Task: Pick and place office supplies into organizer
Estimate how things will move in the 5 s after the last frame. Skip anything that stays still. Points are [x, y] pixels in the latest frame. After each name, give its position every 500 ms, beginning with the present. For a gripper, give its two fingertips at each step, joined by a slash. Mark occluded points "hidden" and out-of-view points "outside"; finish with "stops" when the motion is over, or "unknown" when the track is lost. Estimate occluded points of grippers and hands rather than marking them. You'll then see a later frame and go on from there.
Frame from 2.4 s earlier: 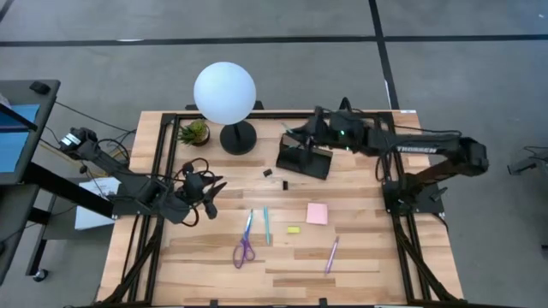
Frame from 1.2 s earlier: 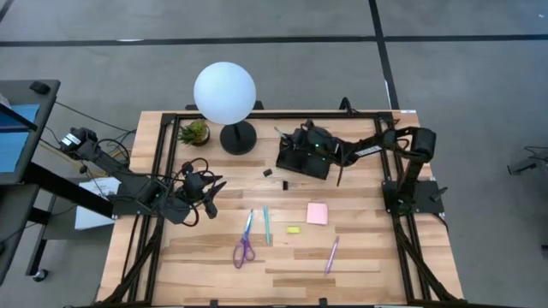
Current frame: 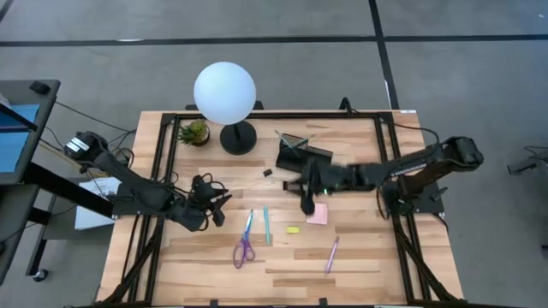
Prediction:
light blue pen: [266, 225] [266, 225] [266, 225] [269, 224] [279, 220] [298, 212] [297, 214] hidden hidden hidden hidden
robot's left gripper: [230, 190]/[233, 195] [250, 208]/[252, 213] [263, 208]/[264, 215] [261, 202]/[262, 208] [259, 201]/[261, 207] [261, 201]/[263, 207] [271, 204]/[272, 210] [271, 206]/[273, 211] [271, 206]/[272, 211] [270, 205]/[271, 211] [273, 208]/[275, 216]
robot's right gripper: [285, 189]/[286, 184] [282, 235]/[282, 229] [275, 243]/[275, 238] [261, 242]/[261, 242] [277, 227]/[277, 227] [300, 221]/[300, 221] [294, 215]/[294, 215] [296, 217]/[296, 217] [291, 222]/[291, 222] [276, 207]/[276, 207] [286, 204]/[286, 204]

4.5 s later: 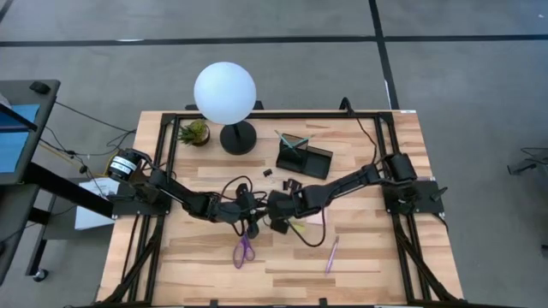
light blue pen: hidden hidden [289, 206] [290, 205] [291, 206] [291, 206] [290, 202] [286, 185] [282, 168] [289, 145] [293, 145]
robot's left gripper: [270, 205]/[271, 211] [273, 208]/[275, 216] [278, 201]/[284, 210] [279, 202]/[285, 210] [283, 204]/[289, 212] [283, 204]/[289, 211] [286, 206]/[287, 207] [287, 213]/[287, 213] [279, 179]/[279, 180] [280, 143]/[281, 144] [286, 142]/[286, 143]
robot's right gripper: [276, 207]/[276, 207] [286, 204]/[286, 204] [307, 210]/[307, 210] [310, 208]/[310, 208] [312, 206]/[312, 206] [312, 205]/[312, 205] [312, 205]/[312, 205] [313, 218]/[313, 218] [312, 230]/[312, 230] [309, 239]/[309, 239] [309, 239]/[309, 239]

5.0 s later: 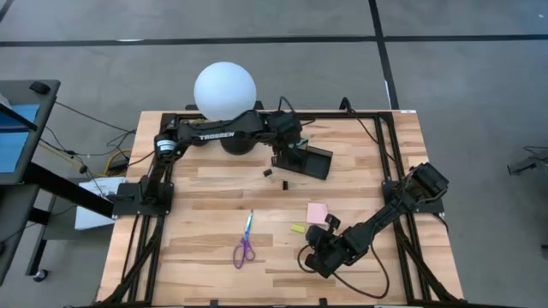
purple pen: hidden hidden hidden [332, 255] [332, 255] [328, 247] [325, 241] stops
robot's left gripper: [286, 142]/[286, 143] [289, 135]/[289, 141] [299, 140]/[300, 146] [295, 184]/[295, 191] [255, 204]/[257, 211] [227, 206]/[231, 212] [242, 233]/[245, 239] [257, 244]/[259, 251] stops
robot's right gripper: [309, 239]/[309, 239] [308, 240]/[308, 240] [324, 238]/[324, 238] [329, 270]/[329, 270] [332, 273]/[332, 273] [315, 253]/[315, 253] [312, 248]/[312, 248] [347, 231]/[347, 231] [347, 233]/[347, 233] [343, 236]/[343, 236] [344, 241]/[341, 232]

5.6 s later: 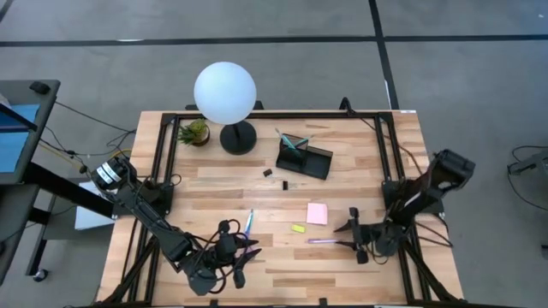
purple pen: [325, 241] [325, 244] [325, 247] [325, 249] [323, 251] stops
robot's right gripper: [335, 243]/[333, 233] [330, 244]/[329, 235] [330, 251]/[329, 245] [327, 250]/[327, 248] [323, 254]/[322, 244] [325, 264]/[323, 258] [323, 257]/[321, 251] [329, 253]/[327, 247] [329, 253]/[327, 247] [327, 253]/[325, 247] [327, 256]/[325, 251]

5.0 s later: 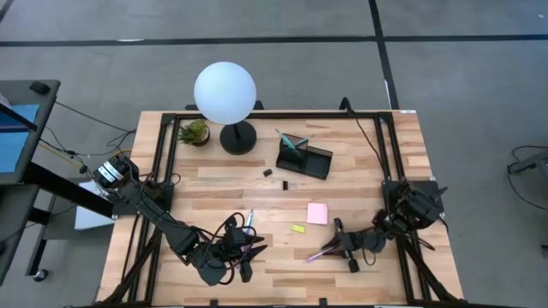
purple pen: [323, 253] [319, 254] [318, 251] [317, 249] [315, 248] [314, 247] [314, 247] [314, 247] [313, 246] hidden hidden
robot's left gripper: [265, 239]/[267, 246] [265, 238]/[268, 244] [266, 237]/[268, 244] [286, 234]/[288, 240] [306, 249]/[306, 256] [306, 243]/[307, 255] [312, 243]/[315, 254] [311, 247]/[311, 248] [296, 232]/[297, 233] [279, 164]/[279, 165] [282, 141]/[282, 142]
robot's right gripper: [327, 256]/[325, 251] [321, 257]/[320, 255] [317, 251]/[317, 249] [315, 248]/[314, 246] [313, 246]/[312, 245] [313, 247]/[312, 246] [312, 246]/[312, 246] [312, 247]/[312, 245] [332, 254]/[331, 251] [328, 255]/[327, 252] [317, 245]/[316, 243]

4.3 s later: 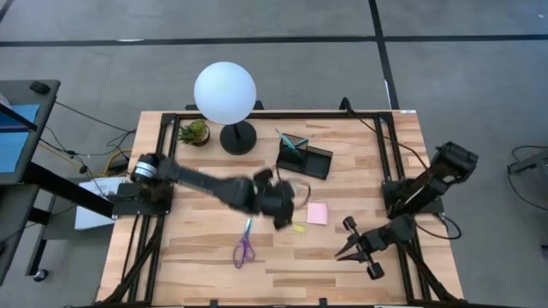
robot's left gripper: [286, 193]/[286, 195] [284, 147]/[285, 148] [287, 139]/[287, 140] [287, 126]/[286, 127] [292, 137]/[291, 138] [292, 137]/[290, 137] [293, 137]/[290, 138] [295, 136]/[289, 140] [275, 157]/[274, 164] [262, 194]/[262, 203] [240, 176]/[245, 185]
robot's right gripper: [337, 260]/[336, 257] [319, 248]/[319, 245] [312, 243]/[311, 240] [311, 252]/[310, 250] [315, 258]/[315, 256] [315, 258]/[315, 256] [315, 259]/[315, 256] [315, 257]/[314, 255] [313, 251]/[312, 248] [323, 235]/[322, 232] [338, 220]/[338, 218]

